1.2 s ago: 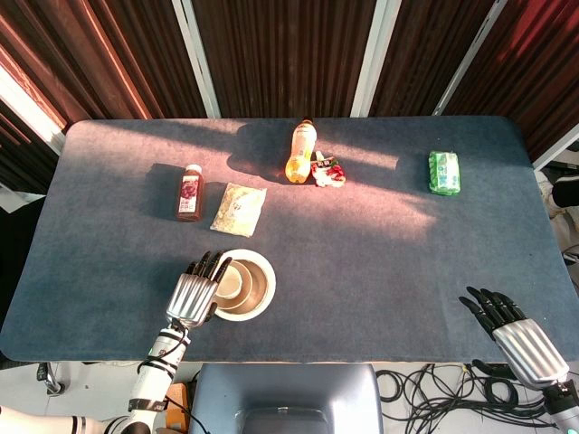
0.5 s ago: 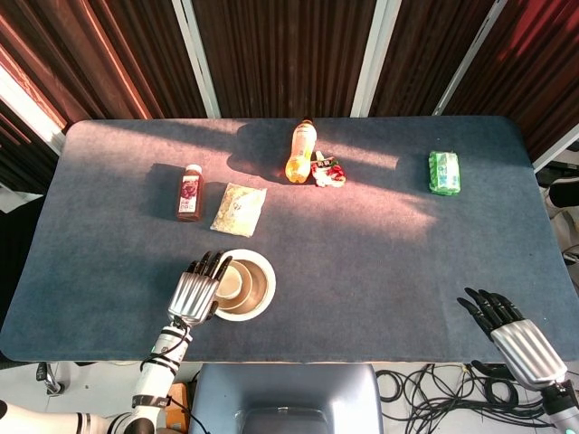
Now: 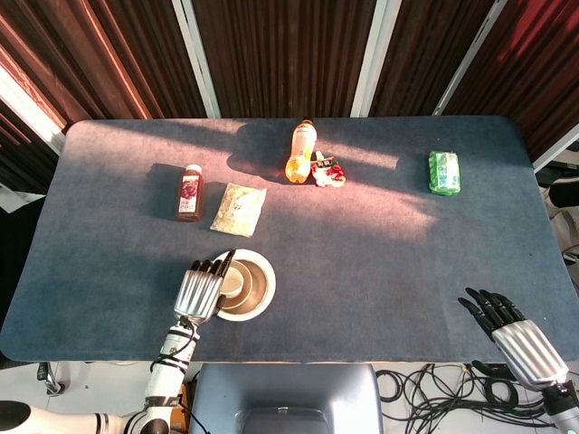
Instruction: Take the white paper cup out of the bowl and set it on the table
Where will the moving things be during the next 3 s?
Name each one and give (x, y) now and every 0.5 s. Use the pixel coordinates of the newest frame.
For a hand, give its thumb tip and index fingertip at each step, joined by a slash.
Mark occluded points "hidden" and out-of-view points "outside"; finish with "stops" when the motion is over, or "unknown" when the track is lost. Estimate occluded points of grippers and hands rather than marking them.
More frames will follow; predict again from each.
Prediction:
white paper cup: (229, 283) (225, 279) (171, 281) (146, 293) (142, 294) stops
left robot hand: (223, 296)/(233, 250) (219, 289)/(226, 252) (166, 292)/(171, 252) (144, 303)/(145, 265) (139, 313)/(140, 266) (110, 323)/(109, 272) (92, 338)/(89, 285)

